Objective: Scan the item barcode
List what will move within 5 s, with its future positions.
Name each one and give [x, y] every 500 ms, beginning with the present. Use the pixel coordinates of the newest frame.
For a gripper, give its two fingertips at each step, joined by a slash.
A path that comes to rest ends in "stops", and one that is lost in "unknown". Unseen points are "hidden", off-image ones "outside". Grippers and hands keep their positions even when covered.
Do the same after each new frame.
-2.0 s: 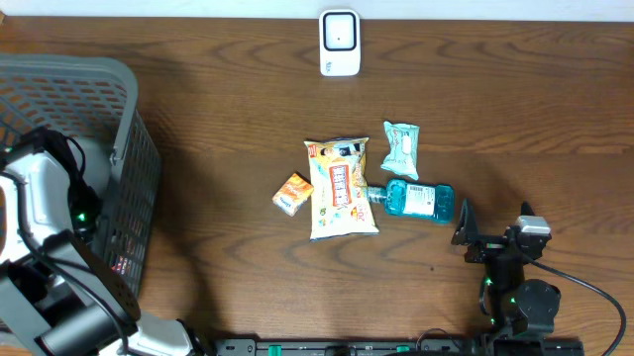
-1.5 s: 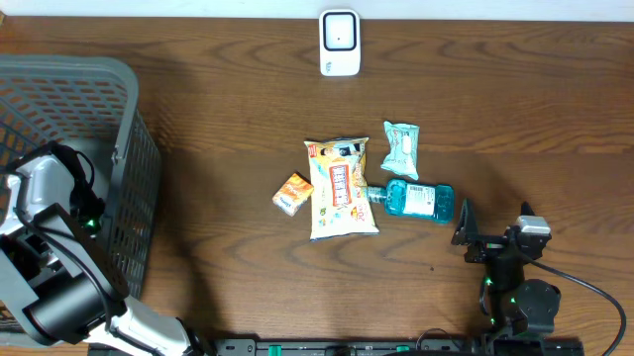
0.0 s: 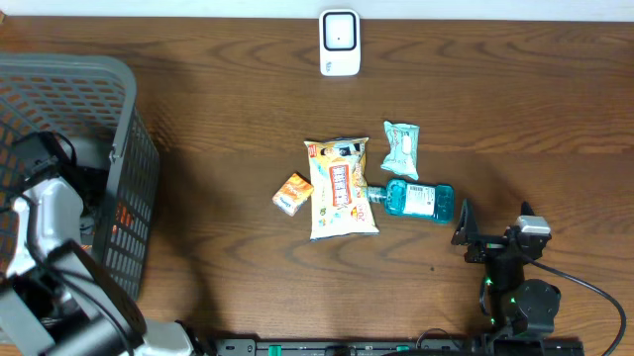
red-brown candy bar: [105, 229] [104, 229] [102, 229] [80, 197] [60, 130] [133, 111] [232, 135] [263, 152] [288, 167] [289, 170] [290, 174]
small orange packet: [293, 194] [293, 194] [293, 194] [293, 194] [293, 194] [293, 194] [295, 195] [298, 198] [302, 201] [304, 202] [307, 203]
robot's left gripper: [81, 233]/[95, 189] [92, 249]/[98, 204] [86, 255]/[86, 220] [84, 228]/[84, 225] [11, 135]/[11, 132] [169, 106]/[171, 105] [227, 121]/[229, 121] [249, 151]/[251, 151] [295, 168]/[297, 169] [247, 102]/[298, 117] [111, 16]/[205, 24]

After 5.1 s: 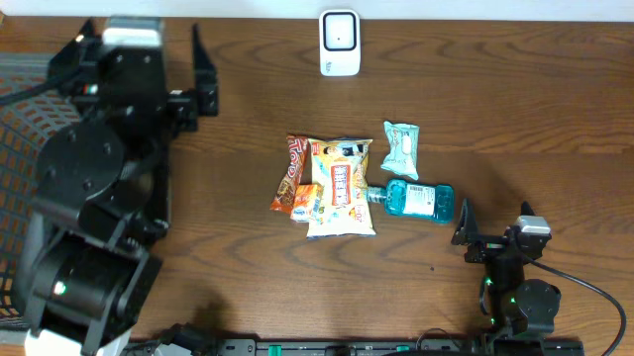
robot's left gripper: [93, 29]/[189, 33] [41, 88]/[148, 88] [22, 178]/[133, 181] [39, 266]/[153, 278] [74, 245]/[176, 264] [67, 300]/[174, 326] [29, 348]/outside outside outside [35, 260]/[147, 269] [118, 197]/[194, 214]
robot's right gripper: [467, 200]/[520, 204] [467, 200]/[520, 204] [467, 200]/[520, 204] [467, 200]/[520, 204] [464, 199]/[513, 204] [422, 221]/[447, 212] [398, 262]/[409, 240] [394, 272]/[404, 247] [393, 277]/[404, 247] [399, 268]/[413, 234] [407, 203]/[425, 182]

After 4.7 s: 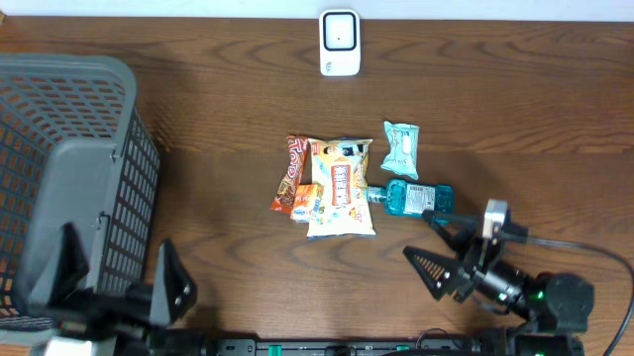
small orange packet: [307, 203] [307, 203] [307, 203] [307, 203] [307, 203] [307, 203] [307, 203] [307, 203] [308, 204] [309, 205] [331, 202]
robot's left gripper: [73, 222]/[163, 236] [154, 185]/[218, 204] [173, 189]/[227, 199] [186, 201]/[233, 204] [185, 200]/[234, 205] [205, 198]/[255, 217] stops
robot's right gripper: [407, 246]/[423, 213] [385, 177]/[410, 166] [343, 186]/[387, 171] [323, 178]/[364, 177] [300, 180]/[341, 179] [300, 183]/[340, 178] [302, 188]/[338, 178] [302, 194]/[329, 189] [308, 190]/[326, 189] [322, 191]/[322, 191] [376, 188]/[376, 188]

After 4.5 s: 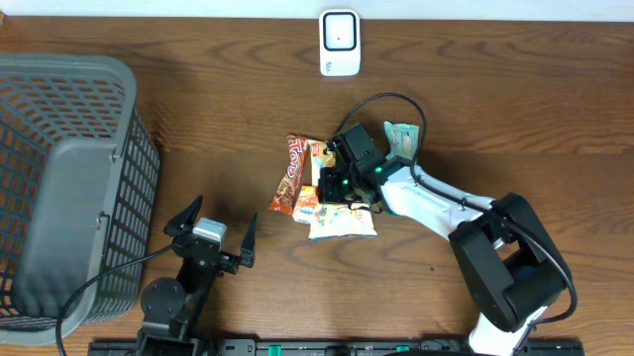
small orange packet: [309, 205] [331, 202] [354, 199] stops
robot's right gripper: [322, 191]/[322, 191] [376, 188]/[376, 188] [377, 202]/[377, 203] [361, 195]/[374, 215] [349, 175]/[388, 199] [344, 184]/[390, 195] [335, 188]/[380, 197] [337, 185]/[380, 196] [342, 174]/[384, 186] [338, 172]/[381, 180] [340, 185]/[371, 188]

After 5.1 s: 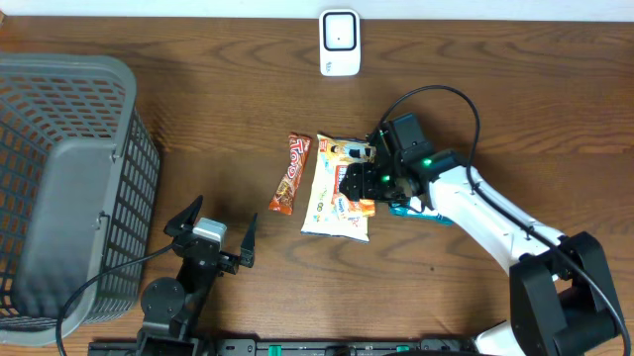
small orange packet: [354, 204] [354, 204] [354, 204] [362, 207] [378, 222] [383, 240] [384, 243] [384, 245] [385, 248] [386, 252] [391, 244]
robot's right gripper: [342, 187]/[373, 190] [353, 189]/[377, 193] [360, 200]/[366, 204] [376, 201]/[376, 201] [392, 230]/[392, 230] [393, 242]/[393, 242] [393, 243]/[393, 243] [394, 247]/[394, 247] [394, 247]/[394, 247] [396, 253]/[396, 253] [400, 257]/[400, 257]

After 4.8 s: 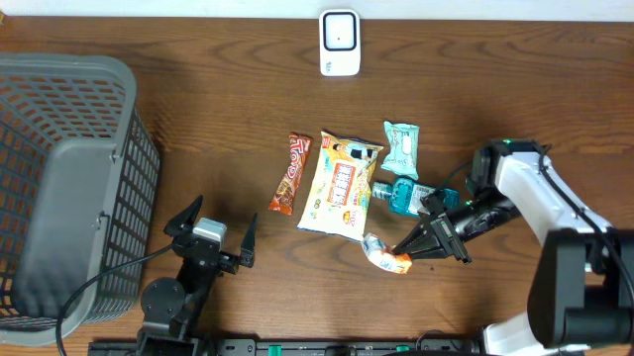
small orange packet: [386, 255] [398, 227] [409, 198] [421, 170] [390, 112] [358, 54] [333, 8] hidden hidden hidden hidden
robot's right gripper: [398, 255]/[398, 255] [401, 256]/[401, 256] [403, 263]/[403, 263] [438, 162]/[438, 162] [392, 64]/[392, 64] [360, 34]/[360, 34] [349, 2]/[349, 2] [344, 19]/[344, 19] [484, 18]/[484, 18] outside outside

